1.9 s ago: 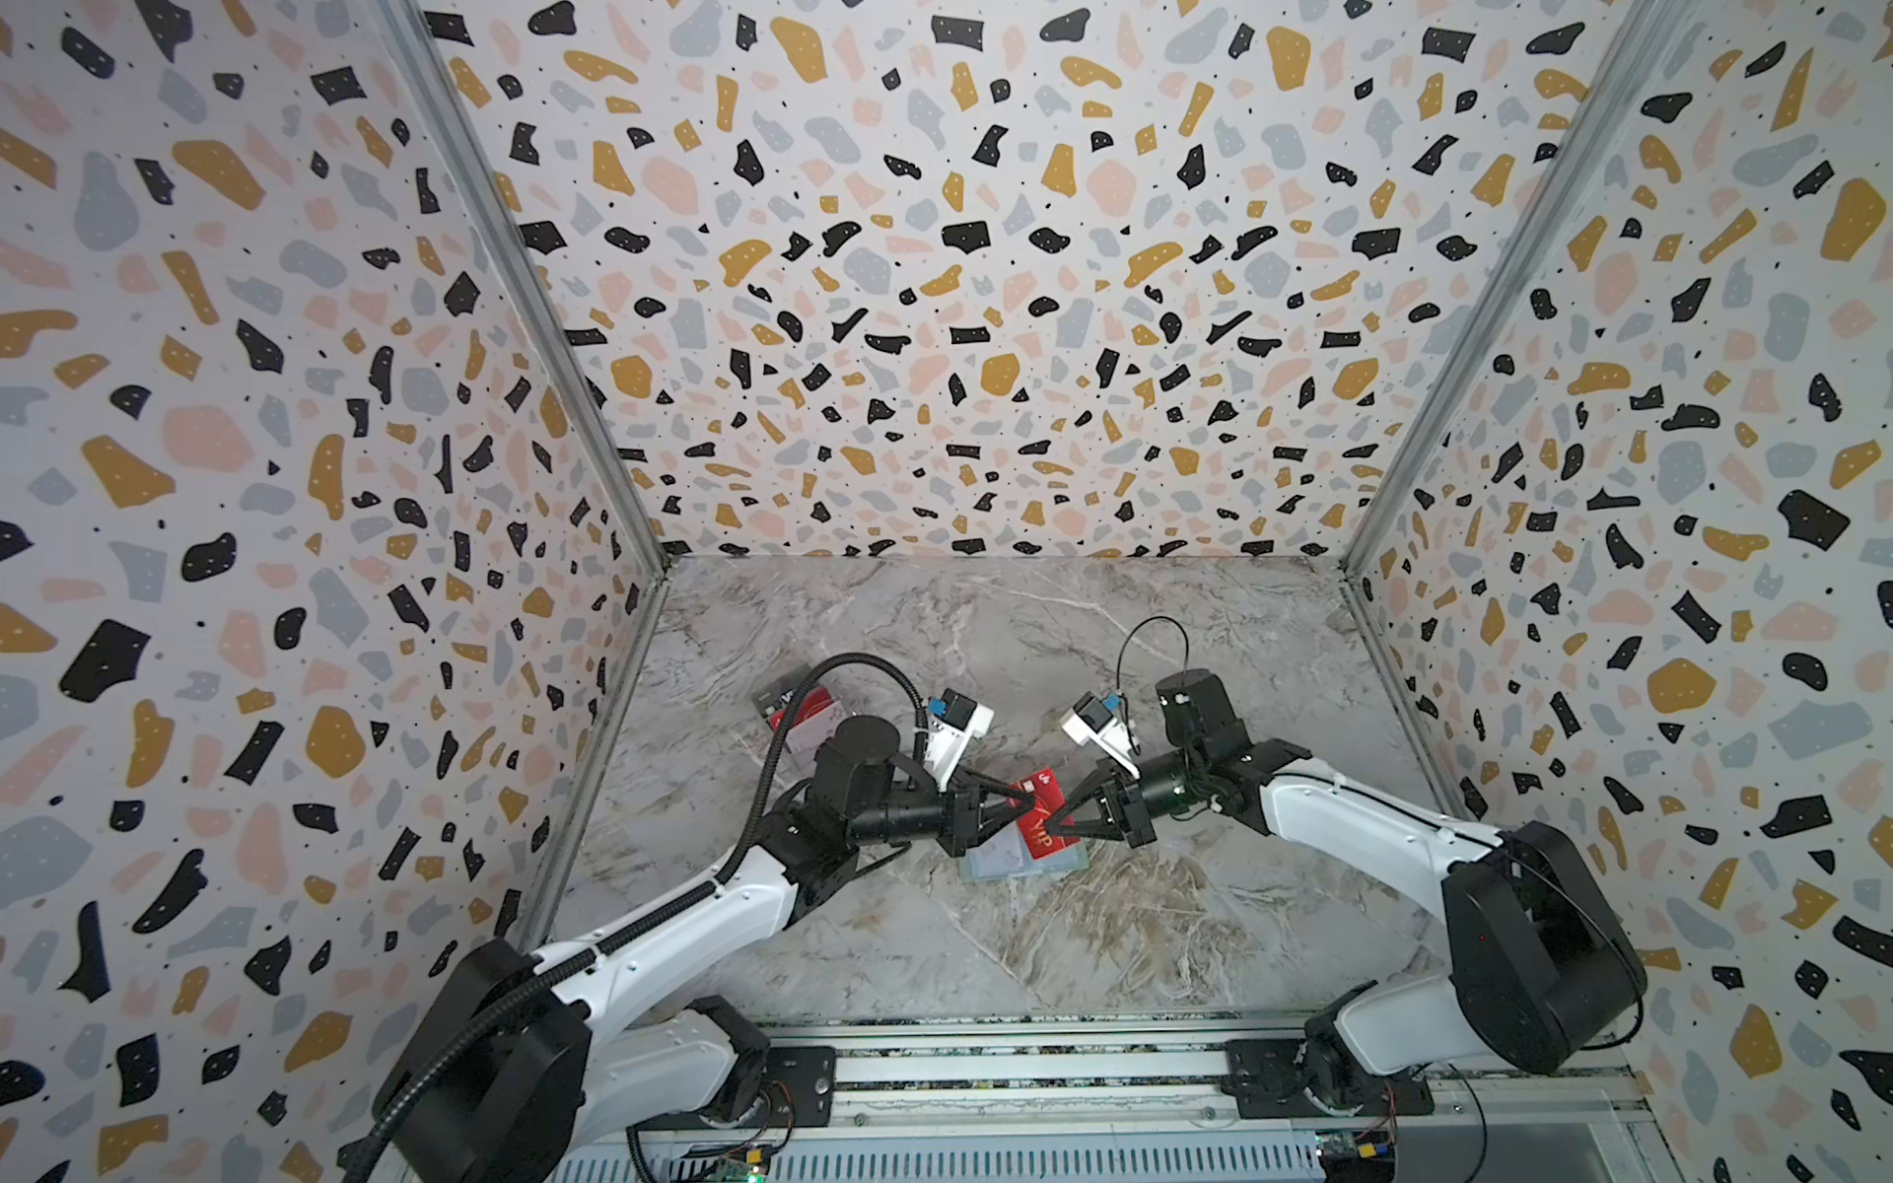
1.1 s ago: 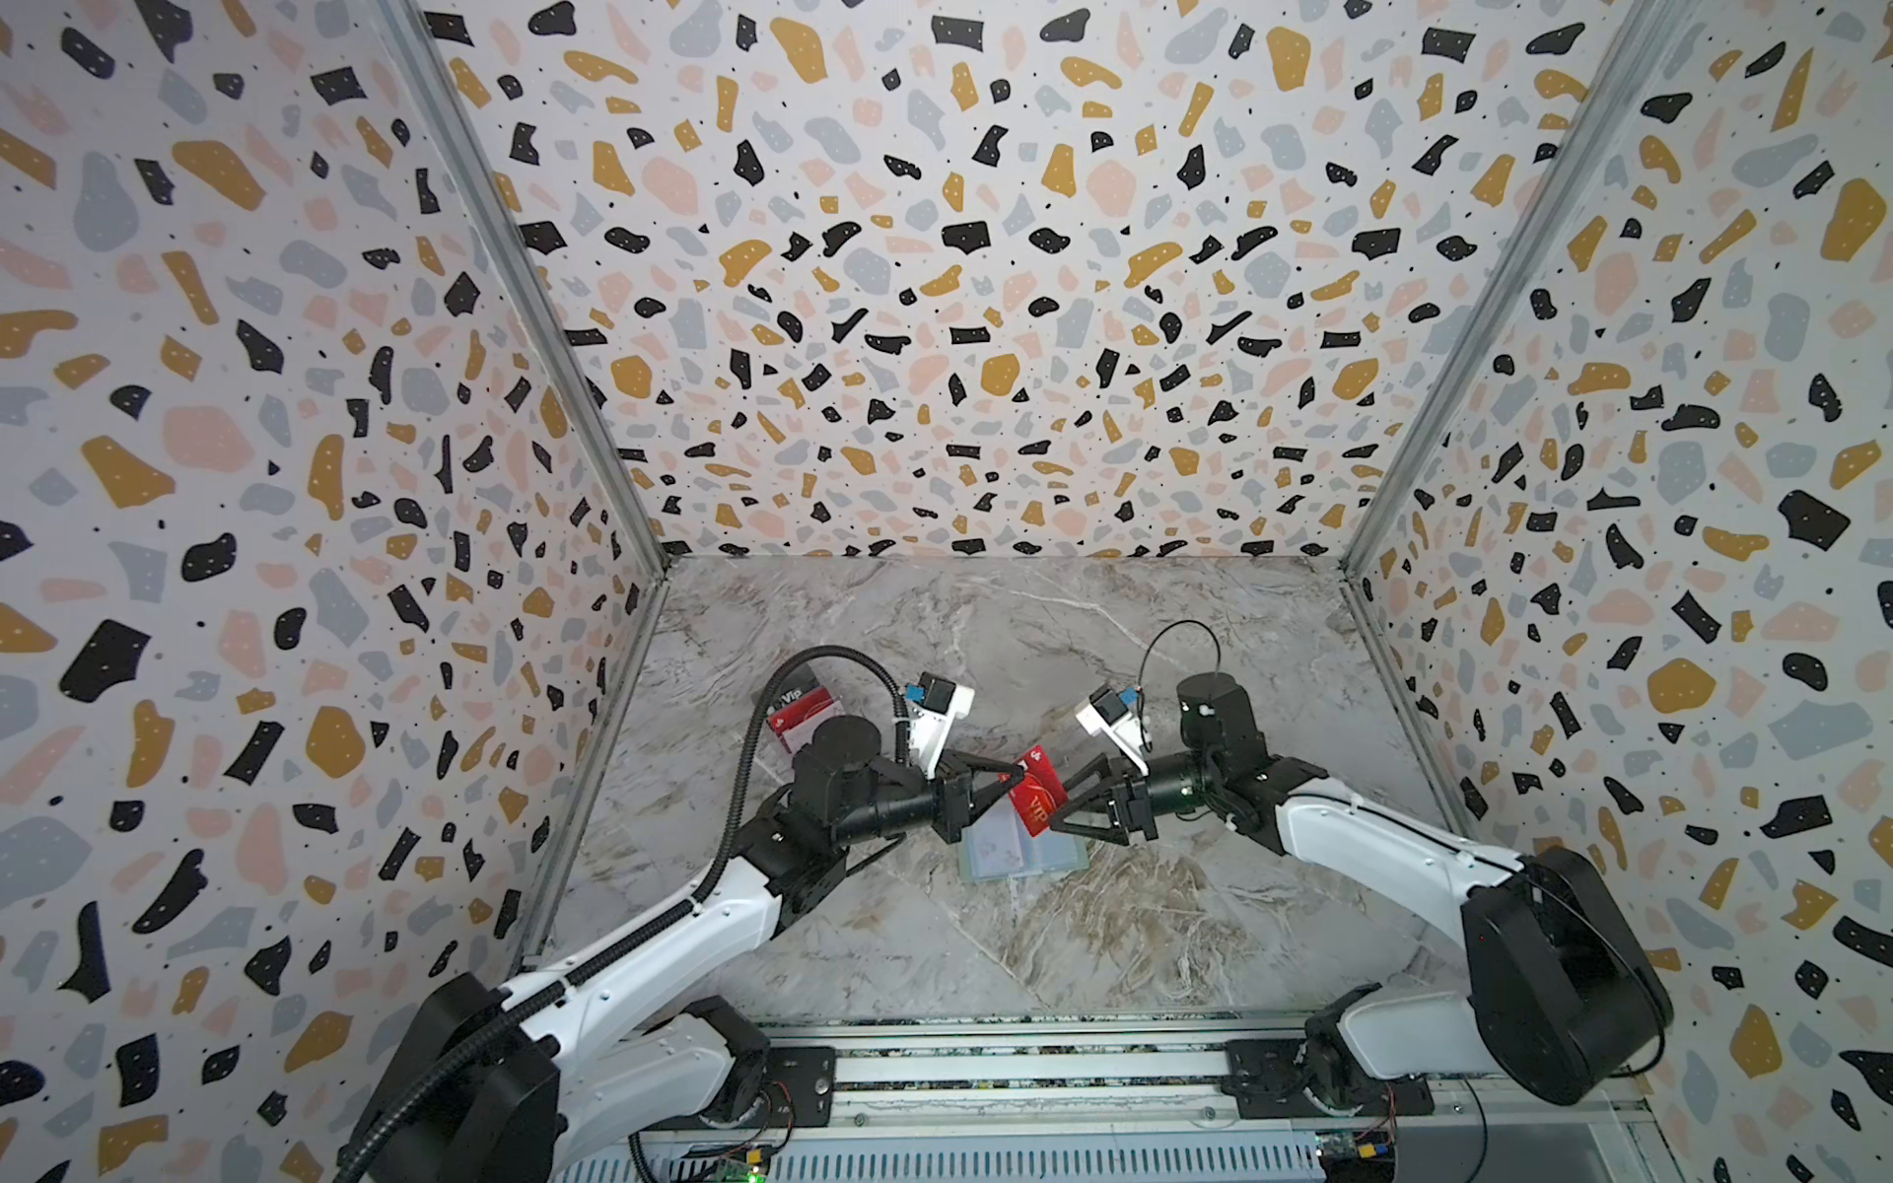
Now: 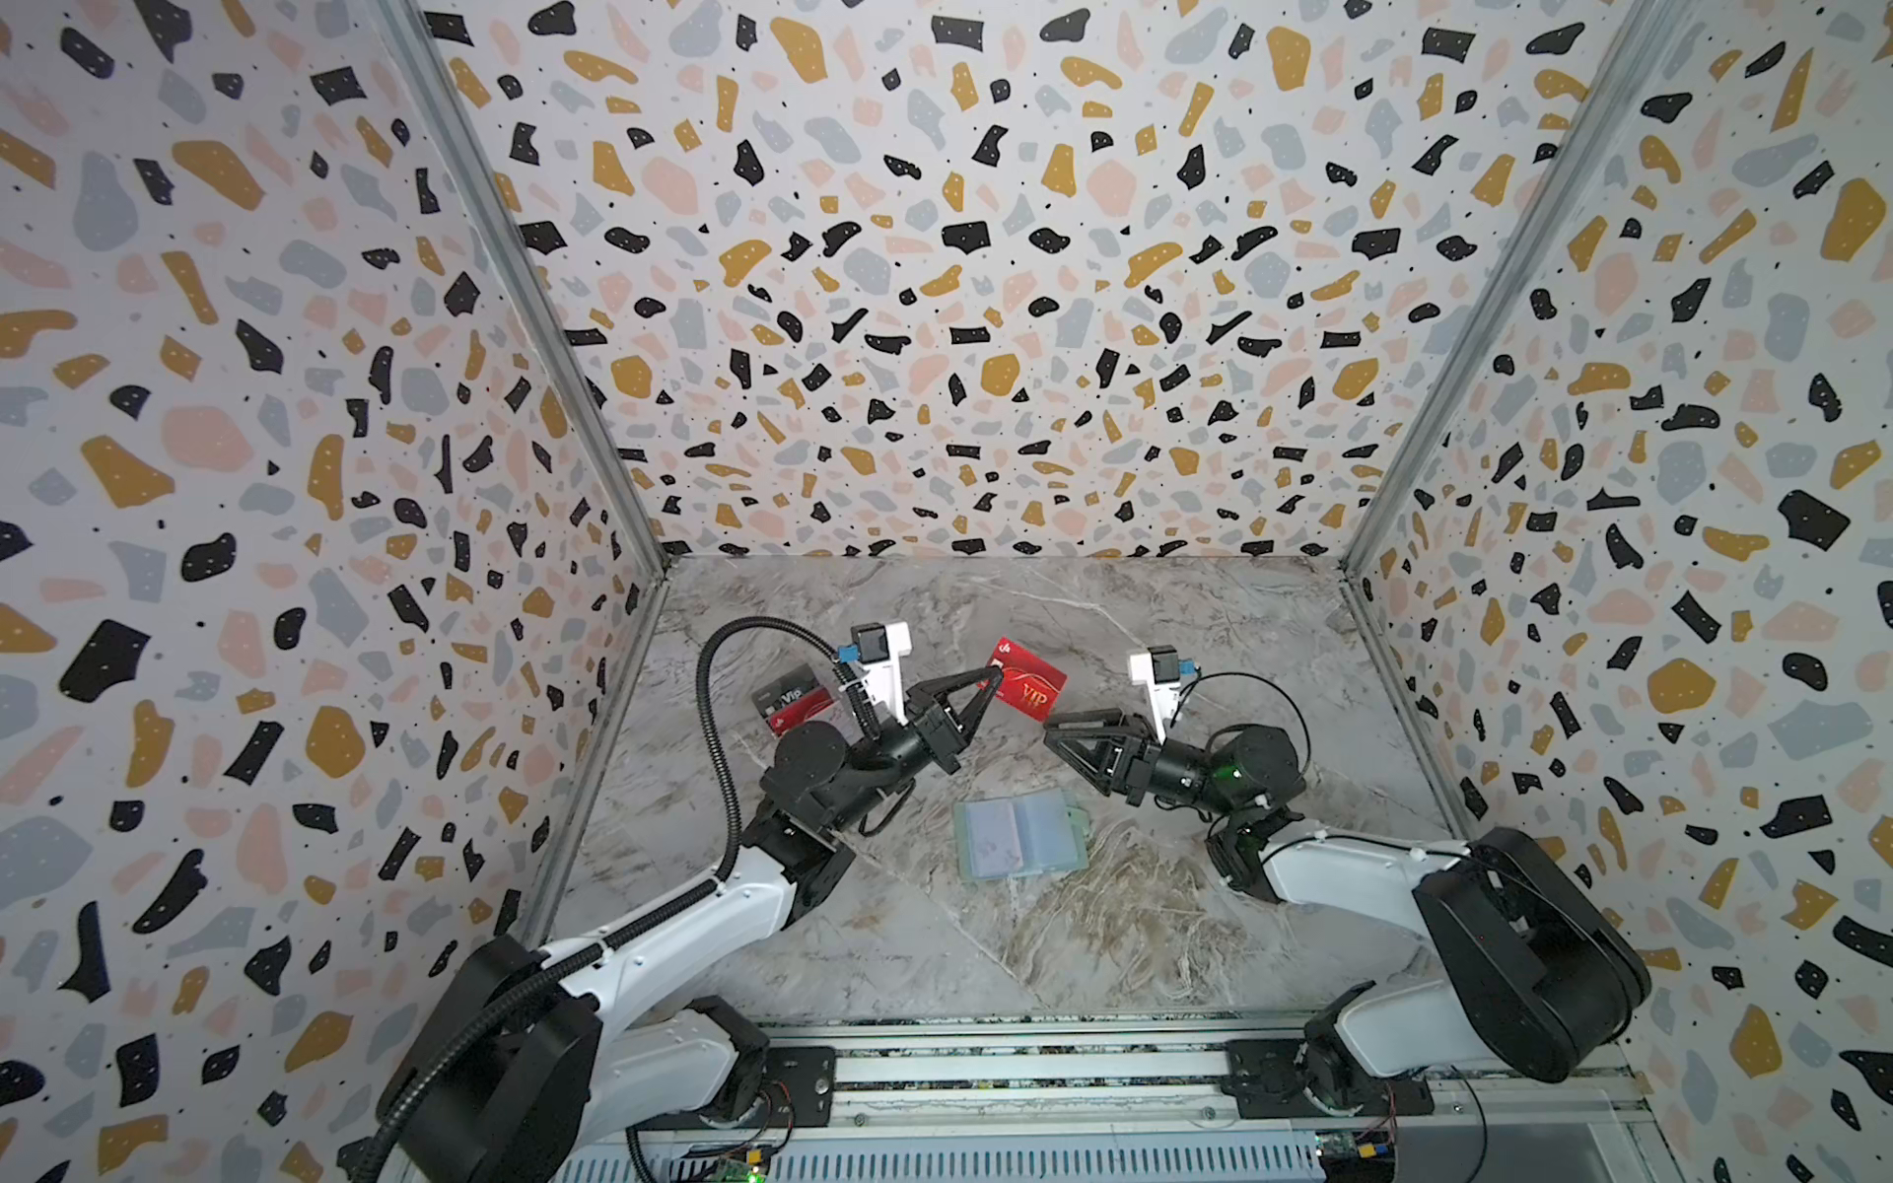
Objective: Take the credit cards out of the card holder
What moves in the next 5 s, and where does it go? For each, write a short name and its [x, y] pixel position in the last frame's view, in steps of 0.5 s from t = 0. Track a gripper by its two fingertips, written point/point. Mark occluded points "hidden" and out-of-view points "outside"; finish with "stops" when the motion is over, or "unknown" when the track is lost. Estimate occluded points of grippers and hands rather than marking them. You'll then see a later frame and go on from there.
red credit card: [1026, 680] [1026, 677] [1026, 680] [1018, 708] [1021, 763] [1020, 808] [1008, 819] [1006, 823] [1005, 831] [999, 827] [941, 770]
robot's left gripper: [996, 674]/[996, 674] [993, 675]/[993, 675] [992, 677]/[992, 677] [970, 693]/[989, 699] [979, 738]/[1002, 755] [994, 778]/[1010, 798] [999, 789]/[1009, 802] [999, 794]/[1008, 807] [1001, 811]/[1004, 815] [999, 813]/[999, 813] [940, 758]/[940, 758]
robot's right gripper: [1047, 733]/[1046, 720] [1040, 713]/[1037, 707] [1037, 710]/[1036, 710] [1034, 732]/[1034, 731] [1047, 778]/[1047, 777] [1045, 822]/[1045, 821] [1037, 830]/[1037, 829] [1036, 834]/[1036, 832] [1036, 837]/[1036, 836] [1030, 839]/[1032, 812] [1043, 808]/[1058, 767]

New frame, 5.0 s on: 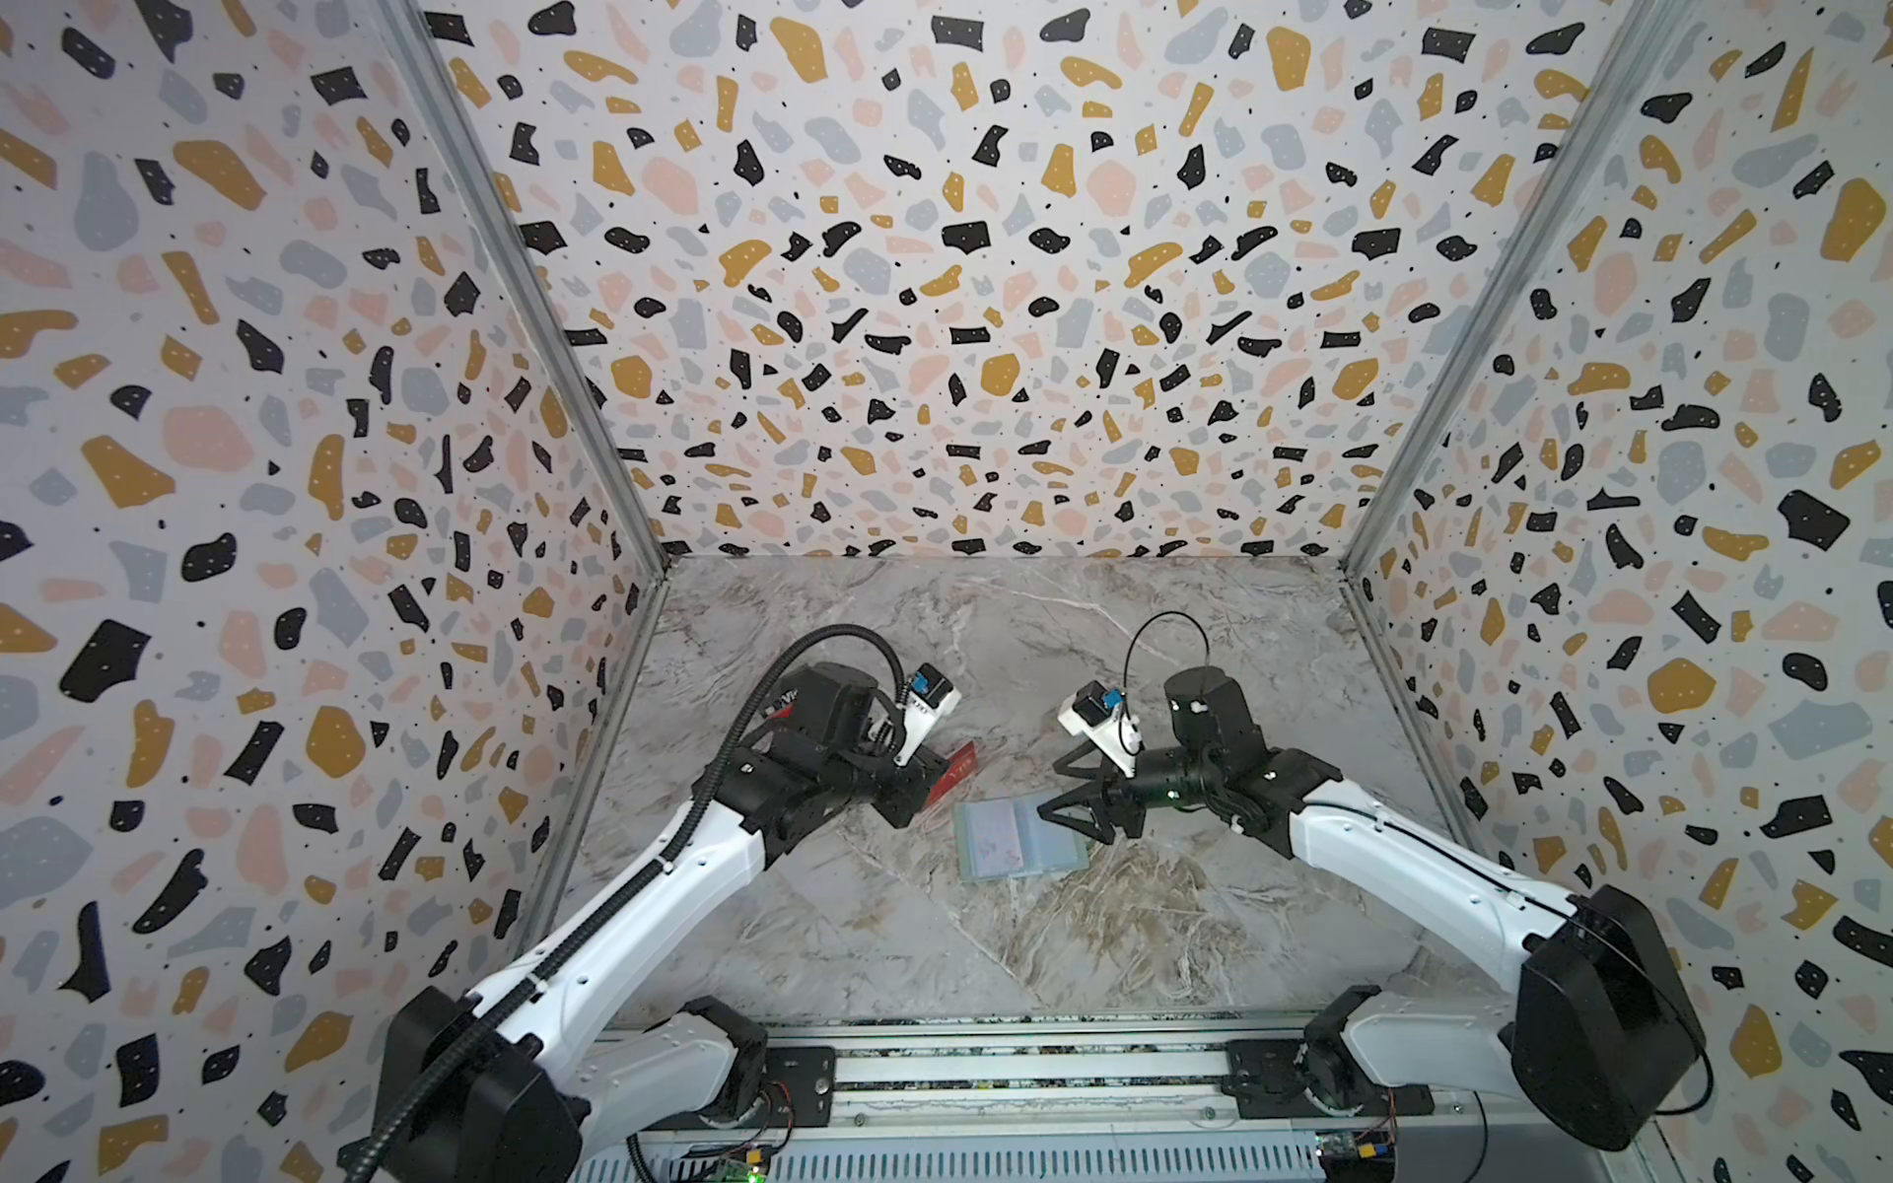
red credit card: [946, 775] [861, 695] [812, 684] [791, 686] [791, 691] [792, 693] [793, 696] stops
robot's left gripper: [948, 763]/[948, 763] [856, 693]/[856, 693] [798, 664]/[798, 664] [788, 671]/[788, 671] [787, 679]/[787, 679] [789, 683]/[789, 683] [792, 684]/[792, 684] [797, 693]/[797, 693] stops
robot's right gripper: [1040, 811]/[1055, 770] [1056, 783]/[1078, 744] [1061, 784]/[1084, 744] stops

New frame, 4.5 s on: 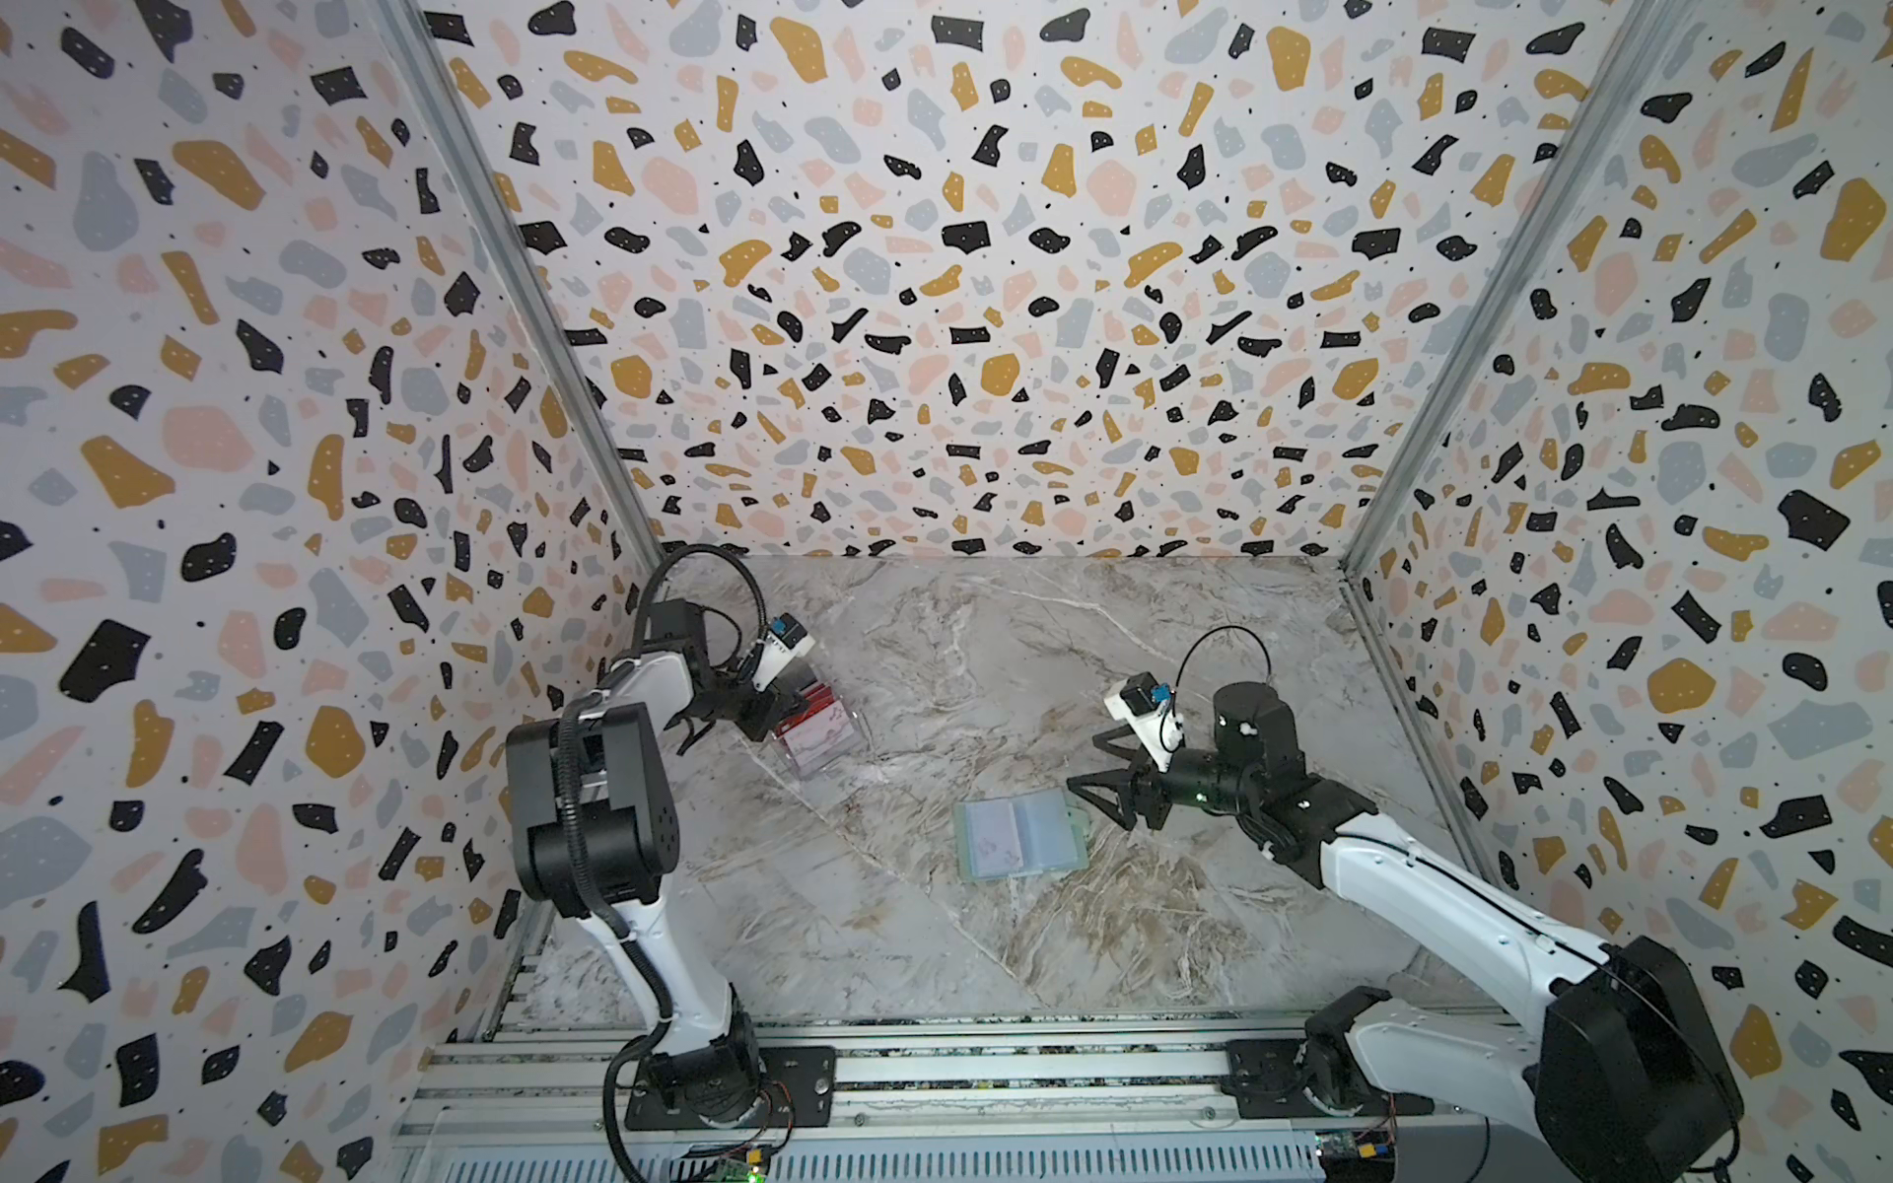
robot's left gripper: [801, 700]/[801, 700] [801, 699]/[807, 704] [807, 689]/[815, 696] [799, 660]/[809, 667] [845, 643]/[853, 648] [896, 691]/[896, 691] [939, 767]/[939, 767] [973, 827]/[973, 827] [971, 860]/[971, 860] stops
robot's right gripper: [1070, 783]/[1094, 743] [1070, 781]/[1096, 741] [1071, 781]/[1096, 741] [1071, 781]/[1096, 741] [1071, 781]/[1096, 741] [1071, 780]/[1097, 741] [1066, 786]/[1095, 754] [1038, 821]/[1068, 791] [1011, 824]/[1042, 796] [992, 832]/[1024, 803] [977, 849]/[1013, 815]

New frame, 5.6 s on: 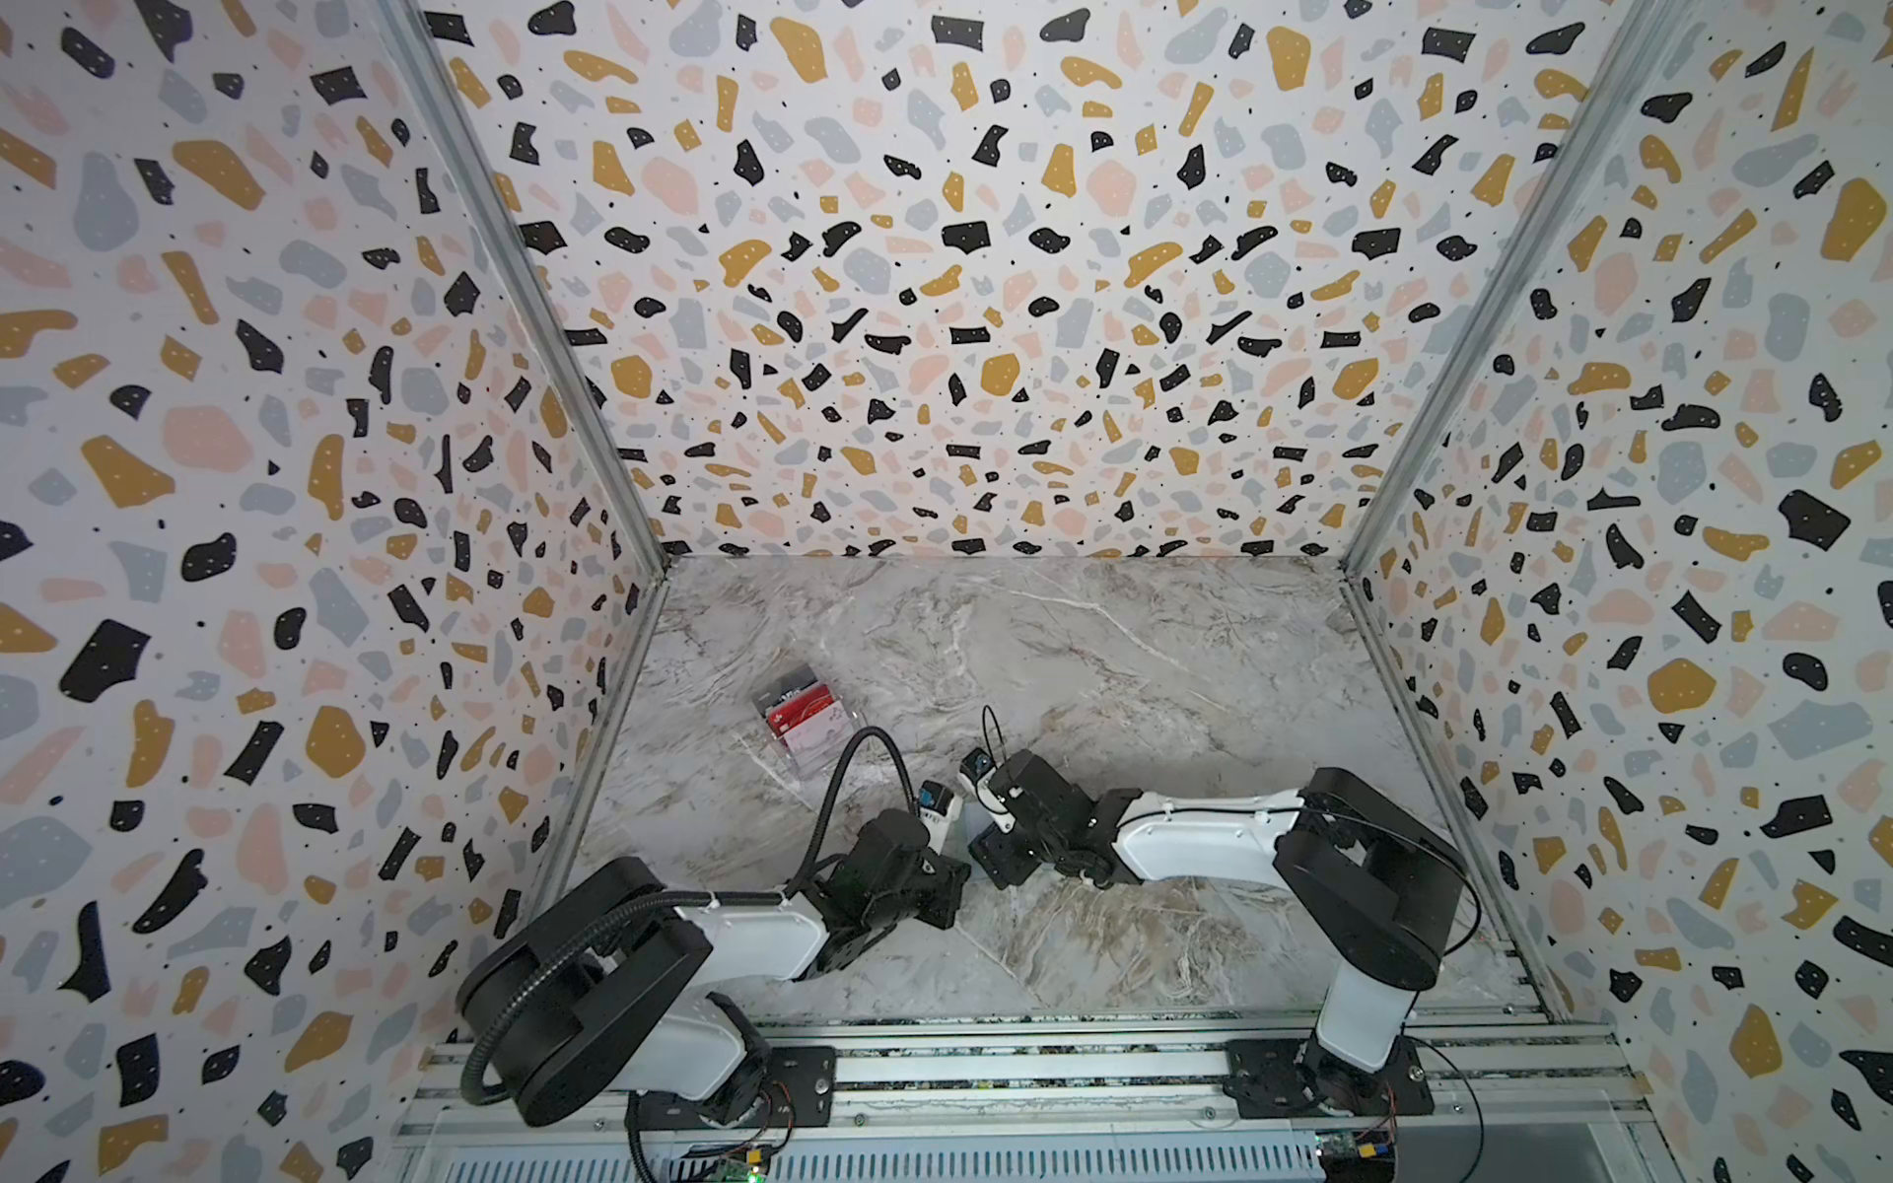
robot's right gripper: [973, 853]/[1012, 815] [981, 842]/[1011, 816] [1009, 826]/[1030, 810] [1023, 820]/[1048, 806] [1067, 796]/[1099, 782] [1029, 798]/[1060, 783] [1007, 816]/[1033, 807] [1001, 826]/[1024, 820] stops

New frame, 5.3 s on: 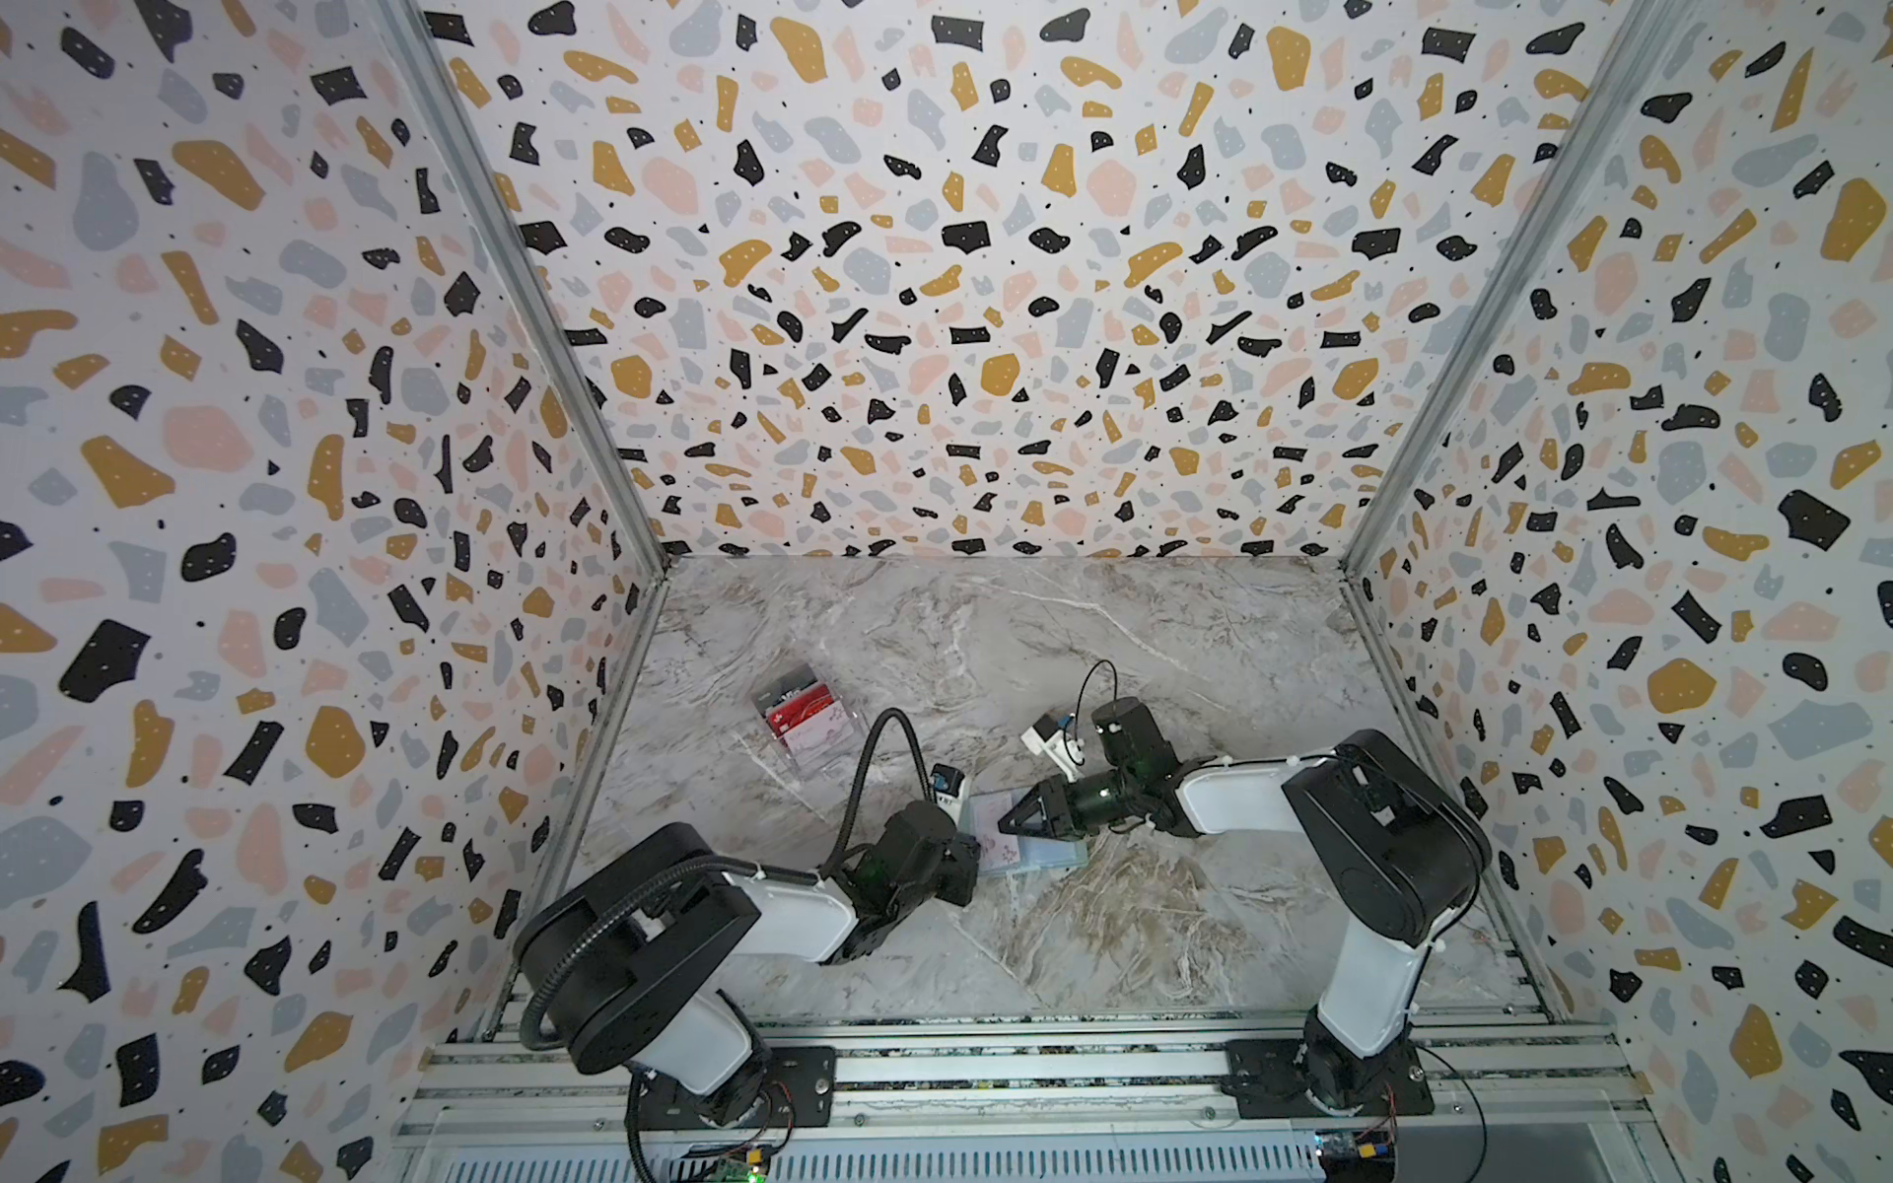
pale pink credit card: [1000, 831] [1000, 831] [1002, 830] [1008, 827] [1017, 822] [1028, 812] [1041, 794] [1053, 776] [1046, 785] [1035, 799] [1037, 801]
robot's left gripper: [976, 841]/[976, 841] [977, 840]/[977, 840] [977, 840]/[977, 840] [977, 840]/[977, 840] [976, 839]/[976, 839] [975, 838]/[975, 838] [958, 827]/[989, 835] [966, 782]/[1008, 798] [999, 748]/[1030, 774] [1028, 783]/[1040, 803] [1031, 788]/[1034, 792]
robot's right gripper: [998, 828]/[1008, 830] [990, 838]/[1000, 840] [984, 836]/[996, 838] [1001, 828]/[1010, 832] [1016, 820]/[1023, 824] [1027, 820]/[1030, 821] [1051, 790]/[1052, 790] [1062, 778]/[1063, 778] [1048, 790]/[1049, 789] [1044, 807]/[1044, 805] [1044, 807]/[1043, 805]

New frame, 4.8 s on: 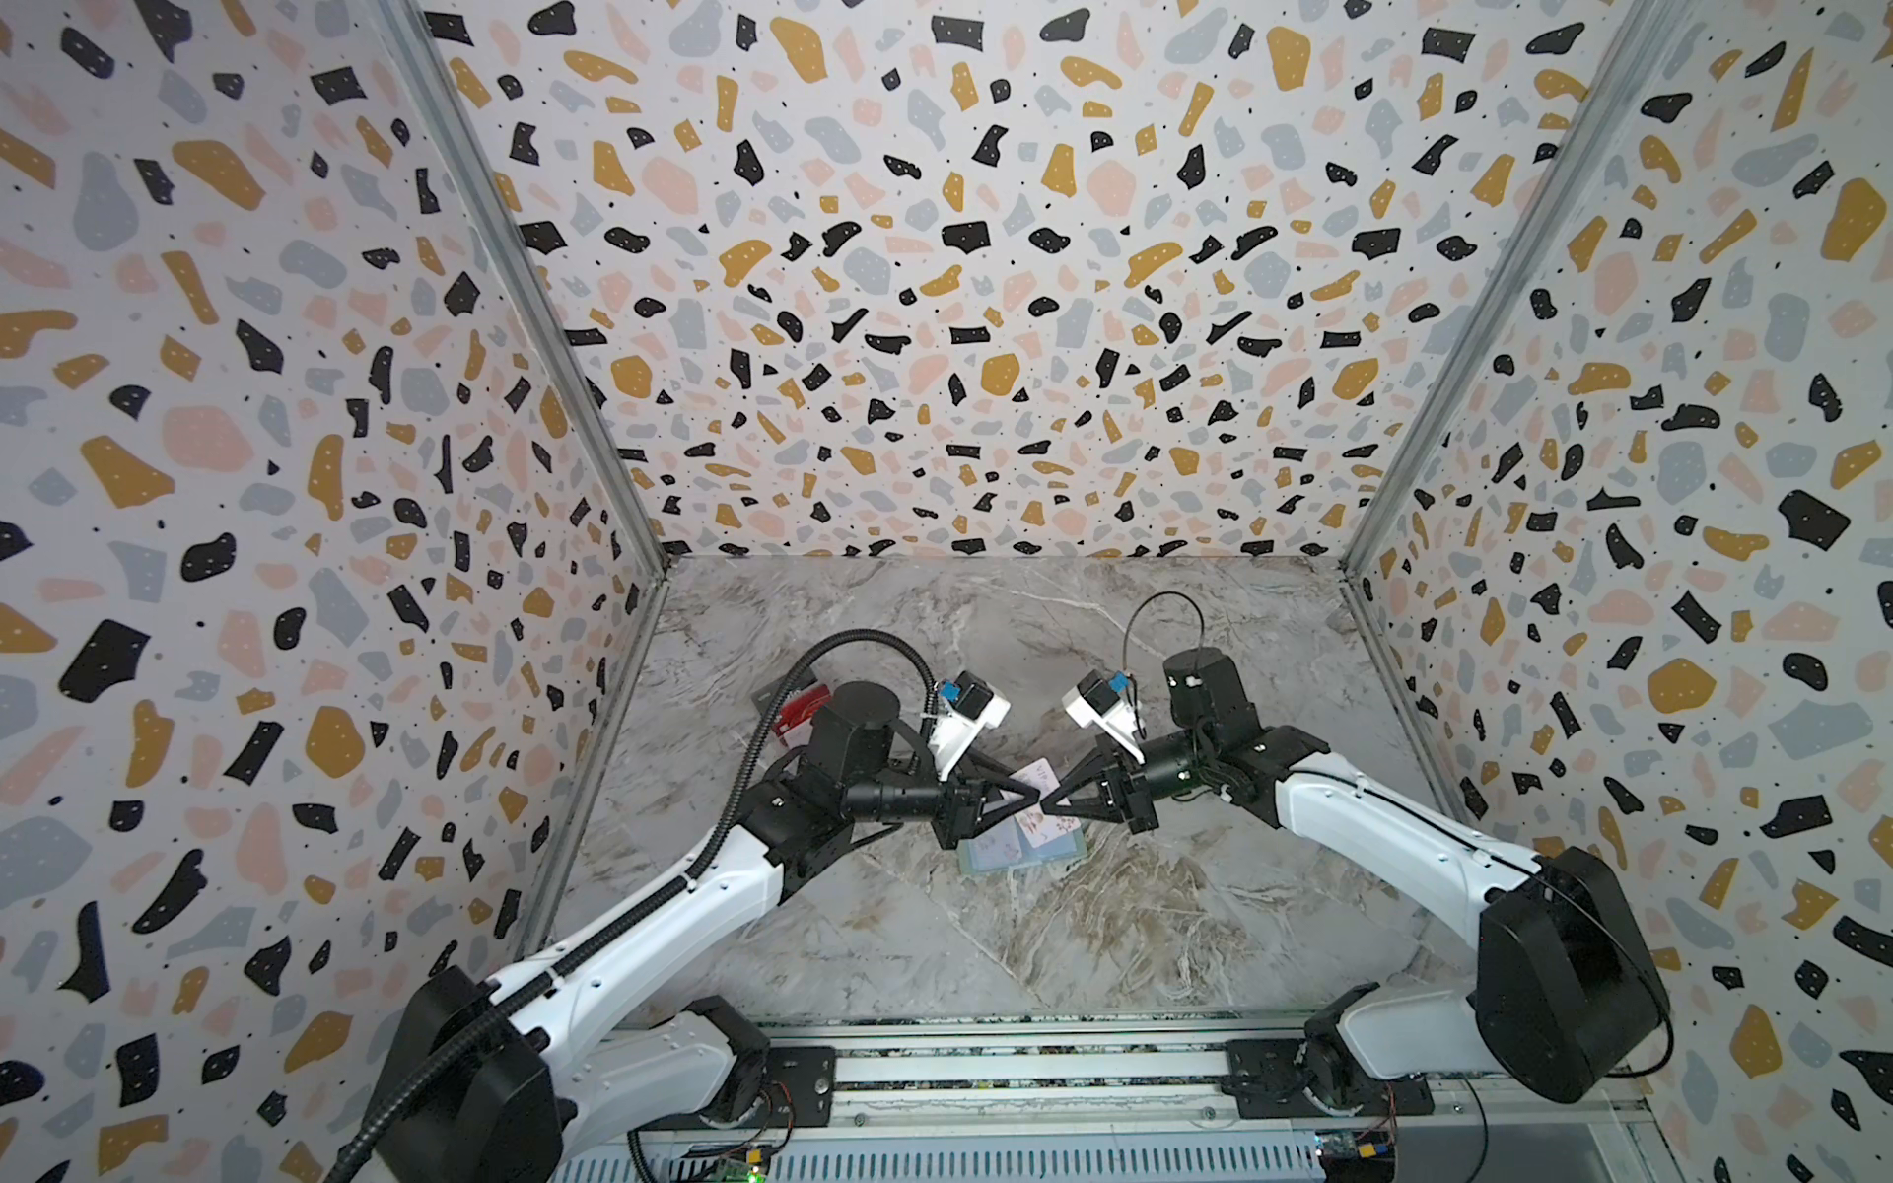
pale pink credit card: [1035, 801] [1041, 791] [1045, 747] [1042, 701] [1044, 694] [1042, 701] [1034, 733] [1026, 765] [1017, 789] [1006, 795] [1000, 793]
robot's left gripper: [1030, 786]/[1037, 798] [1034, 784]/[1034, 784] [1025, 735]/[1026, 735] [1023, 696]/[1023, 696] [1021, 688]/[1021, 688] [1015, 683]/[1022, 689] [977, 683]/[1016, 708] [967, 701]/[998, 746] [990, 743]/[1002, 783] [995, 770]/[1000, 798] [1003, 777]/[1007, 797]
robot's right gripper: [1043, 806]/[1043, 805] [1045, 808]/[1043, 794] [1056, 799]/[1060, 763] [1054, 756]/[1055, 733] [1051, 734]/[1051, 724] [1053, 724]/[1053, 723] [1065, 739]/[1065, 738] [1062, 779]/[1062, 777] [1043, 813]/[1043, 811] stops

